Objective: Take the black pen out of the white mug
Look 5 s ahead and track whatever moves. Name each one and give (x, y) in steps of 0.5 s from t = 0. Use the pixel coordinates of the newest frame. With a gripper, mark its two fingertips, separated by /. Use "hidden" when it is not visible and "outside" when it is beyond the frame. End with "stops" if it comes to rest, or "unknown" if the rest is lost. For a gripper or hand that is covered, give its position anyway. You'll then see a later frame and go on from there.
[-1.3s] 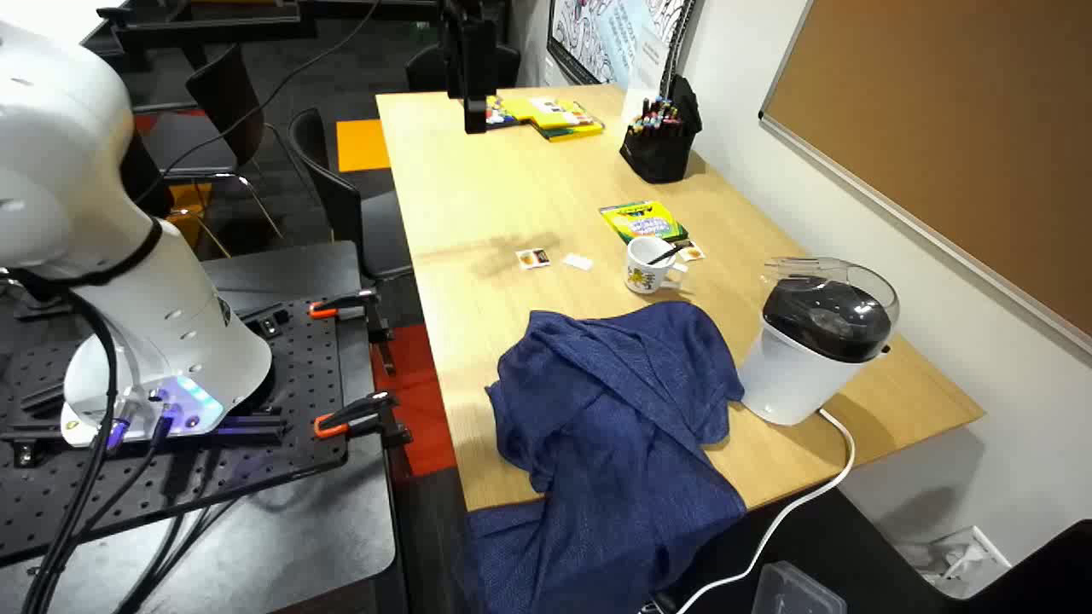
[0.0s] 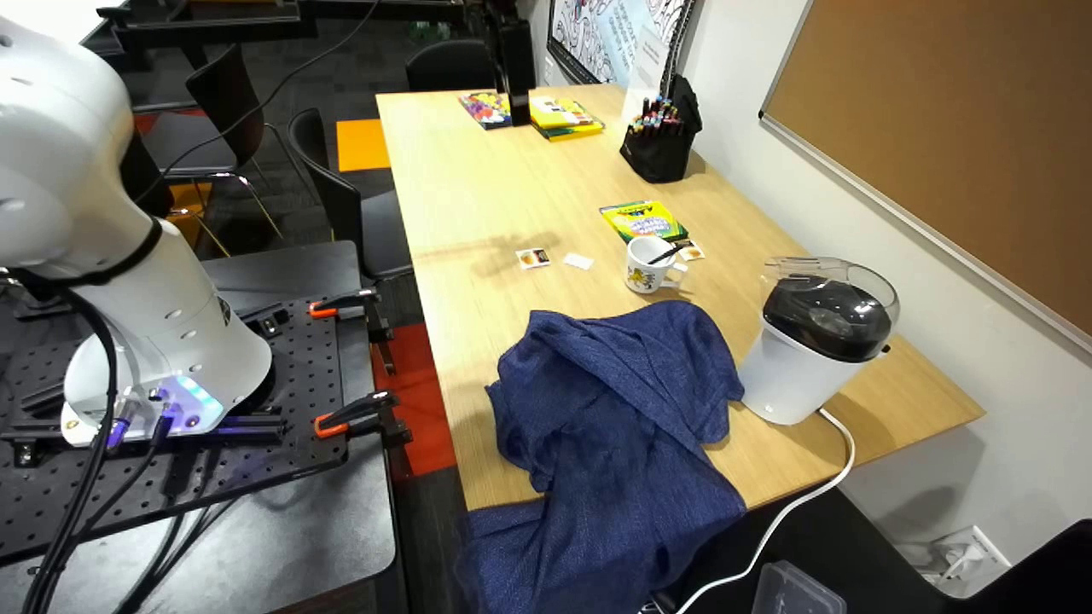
gripper: (525, 123)/(508, 93) (569, 146)/(556, 114) (604, 171)/(591, 141) (637, 176)/(625, 150) (648, 202)/(636, 177) (641, 229)/(632, 203) (637, 238)/(630, 212) (639, 243)/(632, 217) (657, 248)/(649, 224) (661, 247)/(655, 229) (657, 252)/(652, 234)

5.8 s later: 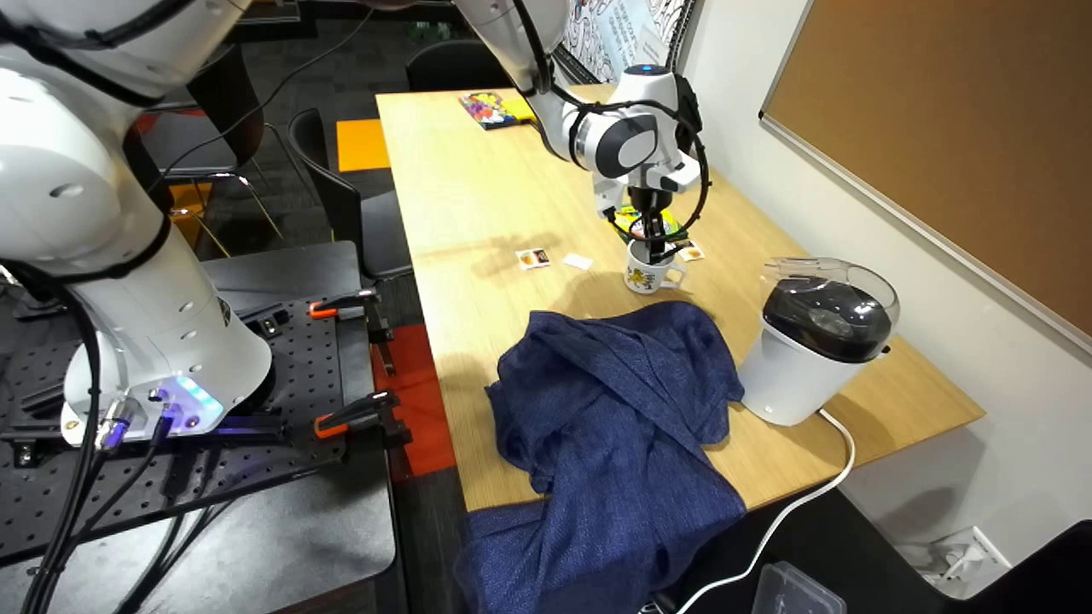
black pen: (664, 258) (663, 256) (662, 255) (664, 244) (664, 218) (642, 200) (590, 190) (566, 209) (551, 238) (538, 266) (541, 285)
gripper: (656, 261)/(652, 247) (662, 265)/(657, 251) (661, 260)/(660, 257) (666, 247)/(664, 244) (671, 220)/(670, 217) (650, 200)/(648, 198) (593, 190)/(591, 187) (558, 212)/(556, 209) (539, 251)/(538, 248) (543, 269)/(542, 266) (544, 281)/(539, 267)

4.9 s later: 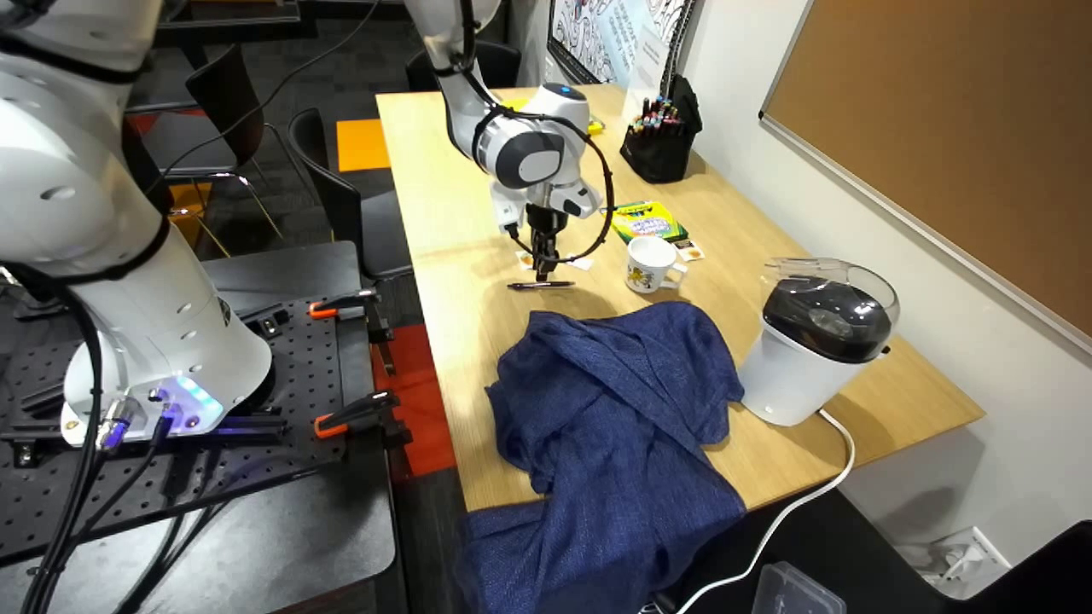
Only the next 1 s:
gripper: (542, 279)/(539, 270) (554, 276)/(545, 251) (576, 247)/(566, 219)

